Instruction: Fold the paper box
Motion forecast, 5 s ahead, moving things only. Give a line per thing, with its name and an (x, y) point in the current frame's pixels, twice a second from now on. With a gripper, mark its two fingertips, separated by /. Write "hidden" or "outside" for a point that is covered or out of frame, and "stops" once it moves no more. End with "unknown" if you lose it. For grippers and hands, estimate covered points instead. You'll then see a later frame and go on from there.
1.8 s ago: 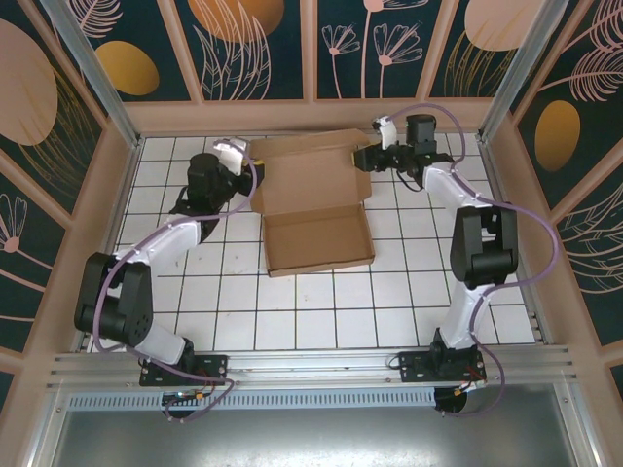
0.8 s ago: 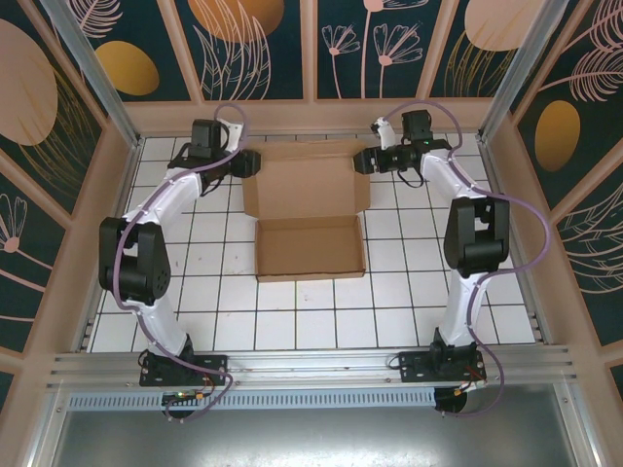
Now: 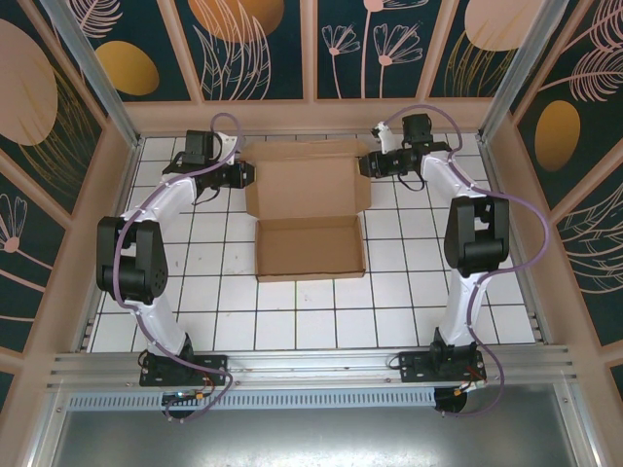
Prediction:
brown cardboard box: (308, 208) (299, 203) (303, 214) (296, 229) (296, 236) (294, 230) (295, 240) (296, 254) (292, 263) stops
robot's left gripper: (251, 173)/(254, 173) (245, 169)/(245, 169) (247, 184)/(247, 184) (239, 199)/(239, 199) (240, 206)/(240, 205) (243, 207)/(243, 207) (240, 216)/(240, 215) (241, 230)/(241, 230) (238, 236)/(238, 236) stops
robot's right gripper: (358, 168)/(363, 167) (355, 162)/(355, 162) (354, 176)/(354, 176) (349, 197)/(349, 197) (350, 202)/(350, 202) (349, 203)/(349, 203) (348, 211)/(348, 211) (352, 225)/(352, 225) (342, 238)/(350, 235) (337, 243)/(356, 233) (340, 248)/(353, 240)

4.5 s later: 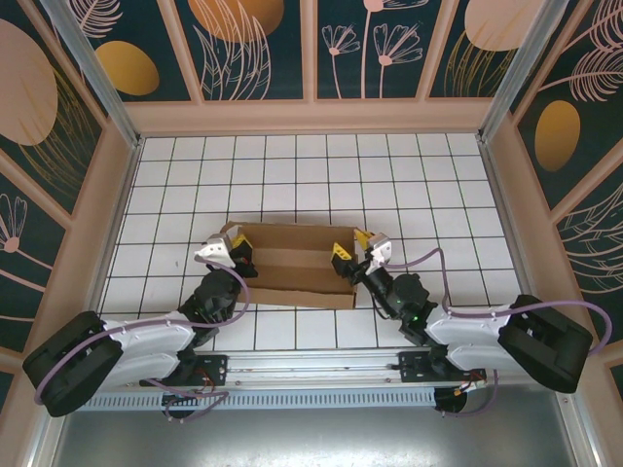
brown cardboard box: (294, 266) (294, 267) (295, 268) (295, 268) (296, 265) (297, 262) (298, 263) (297, 262) (305, 263) (306, 263) (311, 261)
robot's left gripper: (243, 237)/(243, 237) (240, 239)/(240, 239) (242, 239)/(242, 239) (244, 238)/(244, 238) (244, 245)/(251, 245) (239, 256)/(254, 255) (217, 252)/(228, 249) (240, 230)/(252, 228) (256, 231)/(266, 228) (249, 229)/(263, 225) (252, 236)/(263, 232)
robot's right gripper: (337, 243)/(356, 233) (341, 247)/(353, 239) (344, 239)/(364, 225) (313, 195)/(313, 195) (303, 231)/(303, 231) (304, 248)/(306, 247) (307, 253)/(310, 251) (305, 255)/(308, 254) (324, 250)/(332, 247) (348, 246)/(359, 246) (347, 243)/(360, 244)

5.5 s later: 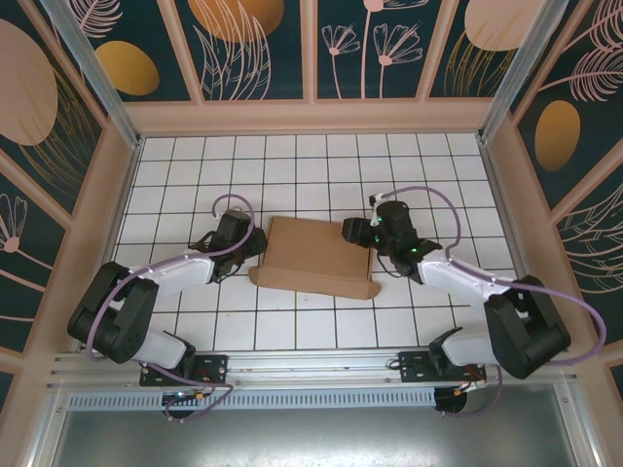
brown cardboard box: (315, 258) (315, 258) (316, 255) (315, 255) (313, 256) (313, 248) (314, 228) (316, 221) (317, 215) (312, 202) (310, 199)
robot's left gripper: (247, 242)/(260, 237) (258, 236)/(269, 233) (263, 234)/(265, 233) (259, 234)/(259, 234) (257, 234)/(260, 232) (243, 240)/(250, 233) (275, 236)/(283, 224) (283, 233)/(291, 219) (282, 230)/(291, 215) (276, 213)/(286, 200) (275, 210)/(286, 197)
robot's right gripper: (346, 224)/(362, 226) (367, 236)/(386, 242) (366, 242)/(384, 253) (354, 236)/(364, 249) (346, 245)/(352, 253) (352, 238)/(358, 245) (346, 226)/(352, 231) (352, 219)/(357, 225) (352, 217)/(355, 224) (348, 209)/(346, 219) (344, 207)/(341, 218)

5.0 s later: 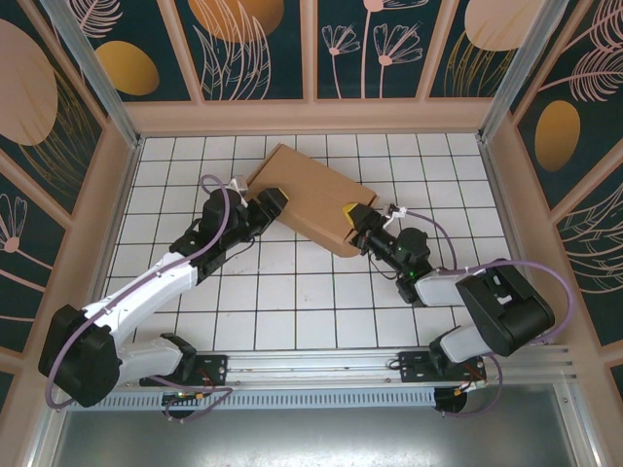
brown cardboard box: (310, 199) (315, 193) (321, 190) (319, 191) (316, 202) (310, 241) (310, 244) (311, 246) (313, 238) (310, 231) (310, 231)
robot's left gripper: (275, 210)/(286, 197) (276, 207)/(288, 195) (309, 222)/(321, 210) (308, 219)/(320, 208) (296, 218)/(313, 210) (282, 215)/(302, 211) (289, 231)/(305, 228) (298, 261)/(308, 260) (286, 242)/(295, 239) (285, 236)/(297, 229) (287, 232)/(294, 227)
robot's right gripper: (344, 207)/(342, 218) (347, 200)/(349, 208) (350, 199)/(355, 206) (347, 200)/(349, 209) (348, 205)/(350, 215) (342, 233)/(348, 248) (366, 239)/(385, 257) (338, 211)/(363, 212) (336, 240)/(354, 239) (336, 240)/(348, 239) (337, 238)/(349, 237)

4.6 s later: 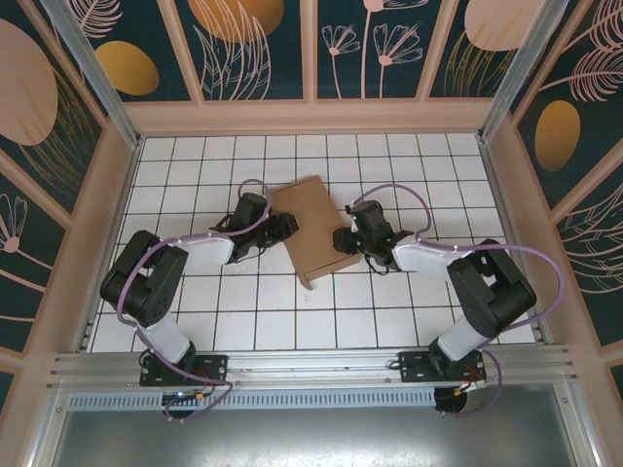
brown cardboard box: (310, 230) (310, 232) (311, 234) (310, 237) (305, 246) (303, 242) (307, 230) (311, 223) (313, 219) (312, 220) (310, 223)
robot's left gripper: (286, 233)/(298, 227) (286, 232)/(294, 227) (283, 230)/(296, 225) (263, 250)/(284, 239) (274, 257)/(292, 245) (276, 256)/(290, 242) (281, 235)/(294, 222) (301, 201)/(311, 190) (306, 213)/(316, 201) (298, 217)/(309, 207) (309, 230)/(322, 222)
robot's right gripper: (337, 239)/(348, 237) (335, 236)/(350, 235) (340, 228)/(359, 225) (330, 220)/(350, 221) (319, 236)/(332, 238) (322, 231)/(329, 236) (328, 223)/(334, 228) (330, 218)/(341, 221) (327, 226)/(340, 228) (323, 208)/(337, 209) (303, 205)/(315, 205)

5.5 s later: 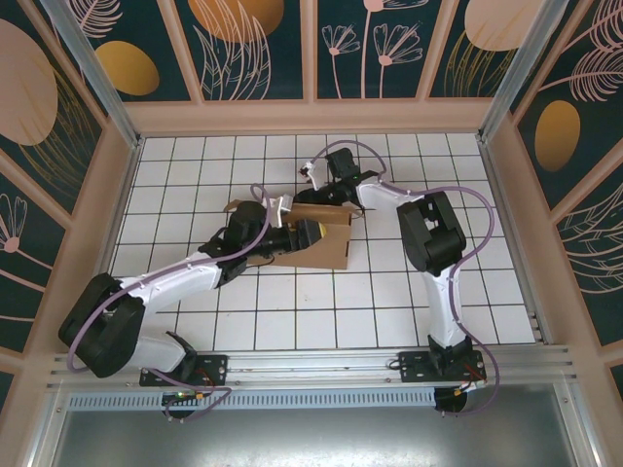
brown cardboard box: (295, 235) (292, 244) (292, 251) stops
robot's left gripper: (311, 235)/(324, 230) (301, 238)/(315, 236) (291, 242)/(306, 242) (298, 194)/(313, 194) (294, 225)/(308, 221) stops
robot's right gripper: (288, 211)/(298, 209) (290, 207)/(300, 203) (296, 199)/(307, 193) (336, 183)/(343, 182) (354, 197)/(362, 196) (346, 219)/(354, 222) (342, 233)/(353, 239) (357, 226)/(368, 232) (352, 238)/(356, 239) (354, 224)/(357, 225) (311, 236)/(312, 236)

